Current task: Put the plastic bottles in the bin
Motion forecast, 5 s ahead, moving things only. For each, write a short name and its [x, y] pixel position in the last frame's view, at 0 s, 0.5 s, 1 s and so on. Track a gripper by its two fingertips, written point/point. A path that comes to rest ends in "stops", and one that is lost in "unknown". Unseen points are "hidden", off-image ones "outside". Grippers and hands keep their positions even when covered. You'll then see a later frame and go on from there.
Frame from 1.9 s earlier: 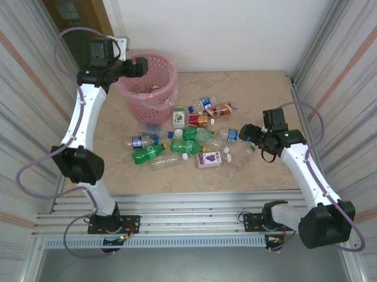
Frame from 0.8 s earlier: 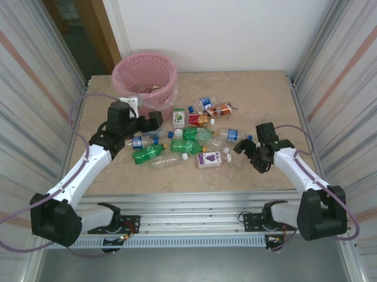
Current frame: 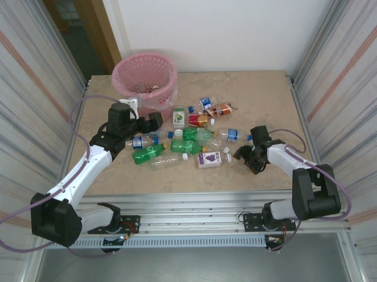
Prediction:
clear bottle with green-and-white label: [247, 162] [247, 157] [244, 134] [216, 119] [203, 114] [197, 110] [184, 99] [171, 88] [160, 76] [153, 64] [153, 64]
robot's left gripper: [141, 118]/[160, 116] [142, 118]/[160, 116] [148, 116]/[166, 115] [178, 103]/[194, 108] [199, 104]/[208, 109] [202, 104]/[207, 107] [189, 98]/[195, 100] [171, 87]/[177, 88] [146, 57]/[153, 56] [142, 48]/[149, 46] [145, 57]/[152, 56]
robot's right gripper: [237, 158]/[248, 167] [241, 159]/[250, 166] [231, 142]/[242, 144] [205, 126]/[216, 122] [194, 126]/[203, 120] [193, 126]/[202, 120] [194, 125]/[212, 114] [209, 123]/[230, 115] [218, 121]/[240, 116] [219, 122]/[242, 118] [220, 124]/[242, 120]

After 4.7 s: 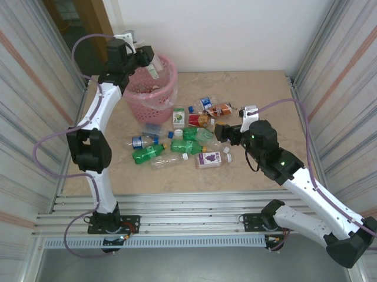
clear bottle with green-and-white label: [150, 59] [156, 68] [161, 76] stops
robot's left gripper: [143, 51]/[150, 49] [147, 63]/[155, 61] [142, 66]/[155, 63] [134, 63]/[148, 60] [140, 91]/[158, 93] [148, 135]/[166, 142] [158, 147]/[171, 159] [162, 150]/[174, 163] [165, 154]/[175, 165] [166, 158]/[175, 169] [169, 157]/[176, 167]
robot's right gripper: [219, 122]/[242, 118] [220, 124]/[242, 120] [221, 124]/[243, 121] [221, 124]/[243, 121] [230, 125]/[251, 128] [235, 127]/[255, 134] [235, 127]/[255, 134] stops

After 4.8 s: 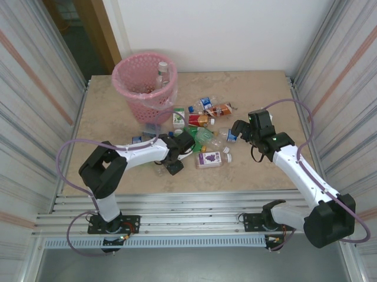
clear bottle with white cap: [170, 163] [171, 146] [159, 94] [149, 58] [150, 63] [150, 74] [149, 82] stops
robot's left gripper: [167, 159]/[175, 169] [168, 145]/[176, 154] [152, 84]/[165, 90] [141, 54]/[153, 57] [145, 62]/[156, 63] [142, 63]/[157, 64] [143, 67]/[156, 67] [138, 64]/[156, 67] [141, 113]/[160, 119] [145, 136]/[164, 146] [150, 139]/[168, 150]

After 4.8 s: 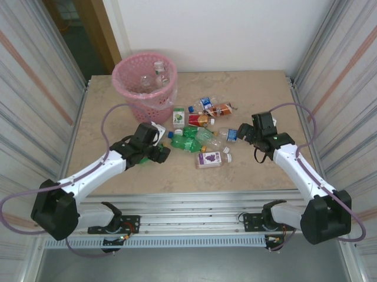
green soda bottle: [149, 153] [149, 153] [149, 153] [150, 154] [156, 157] [160, 157] [162, 146] [157, 96] [148, 59] [145, 61] [145, 70]
robot's left gripper: [147, 140]/[165, 150] [152, 140]/[169, 151] [150, 145]/[165, 155] [148, 148]/[162, 157] [152, 154]/[164, 162] [157, 155]/[166, 161] [158, 142]/[168, 149] [156, 99]/[168, 104] [138, 53]/[150, 57] [138, 59]/[149, 61] [138, 63]/[151, 65]
robot's right gripper: [243, 132]/[262, 141] [243, 133]/[262, 141] [243, 133]/[262, 142] [242, 133]/[261, 142] [242, 133]/[261, 142] [242, 133]/[261, 142] [243, 133]/[261, 142] [242, 133]/[261, 142] [244, 132]/[263, 142] [249, 132]/[268, 142] [251, 133]/[270, 143]

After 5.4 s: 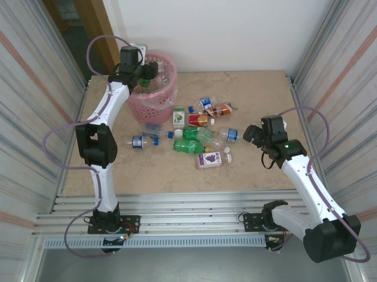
robot's left gripper: [137, 64]/[153, 66] [140, 66]/[148, 67] [142, 69]/[150, 70] [135, 60]/[149, 61] [127, 90]/[143, 93] [151, 132]/[166, 140] [192, 147]/[200, 162] [213, 152]/[216, 168] [218, 151]/[221, 167] [216, 153]/[218, 169] [216, 159]/[218, 173]

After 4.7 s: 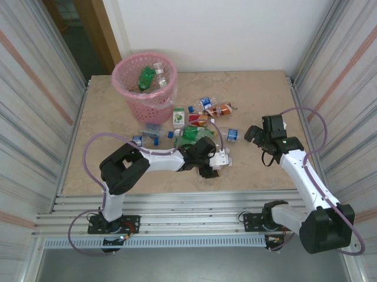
grape juice bottle: [214, 165] [215, 167] [214, 156] [210, 126] [160, 67] [142, 63] [136, 71] [133, 80] [133, 85] stops
robot's left gripper: [216, 156]/[218, 172] [216, 160]/[218, 173] [218, 151]/[221, 165] [210, 120]/[217, 134] [154, 61]/[169, 68] [134, 58]/[149, 60] [127, 64]/[141, 65] [124, 74]/[142, 74] [123, 68]/[141, 69] [118, 74]/[142, 75] [115, 124]/[133, 115]
robot's right gripper: [252, 134]/[271, 144] [251, 134]/[270, 145] [252, 134]/[272, 144] [257, 132]/[276, 143] [256, 134]/[275, 145] [255, 134]/[275, 145] [255, 134]/[274, 145] [255, 134]/[274, 145] [255, 133]/[275, 144] [248, 132]/[267, 141] [243, 133]/[262, 141]

